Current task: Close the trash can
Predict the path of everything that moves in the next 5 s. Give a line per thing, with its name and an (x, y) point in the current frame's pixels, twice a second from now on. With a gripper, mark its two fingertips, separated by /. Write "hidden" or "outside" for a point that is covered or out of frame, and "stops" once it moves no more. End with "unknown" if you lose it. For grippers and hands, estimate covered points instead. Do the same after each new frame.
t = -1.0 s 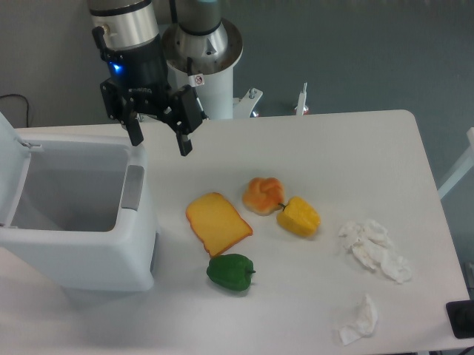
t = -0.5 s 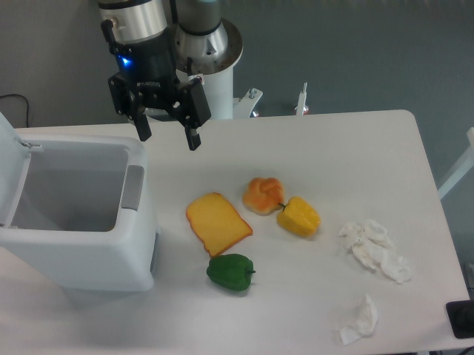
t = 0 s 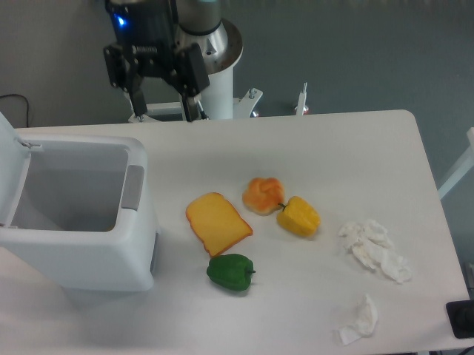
white trash can lid: (7, 167) (7, 167) (7, 167) (7, 167) (7, 167) (7, 167) (7, 164) (8, 157) (22, 161) (42, 173) (53, 179)
gripper: (190, 120)/(143, 114) (140, 75)/(82, 69) outside outside outside outside outside outside outside (45, 162)/outside (85, 171)/(27, 150)

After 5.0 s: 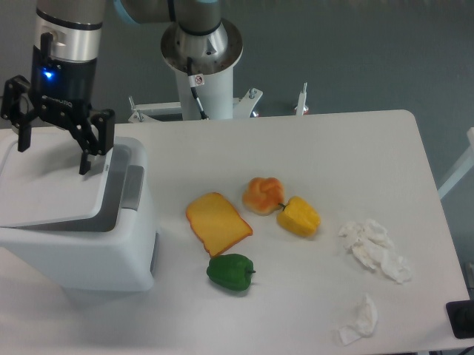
white trash can lid: (53, 179) (57, 182) (61, 184) stops
gripper: (85, 171)/(27, 150) (100, 177)/(43, 158) (105, 185)/(49, 166) (112, 193)/(57, 175) (116, 193)/(61, 176) (116, 193)/(61, 175) (114, 191)/(60, 174) (118, 191)/(64, 173) (172, 165)/(113, 155) (279, 142)/(227, 143) (357, 74)/(307, 76)

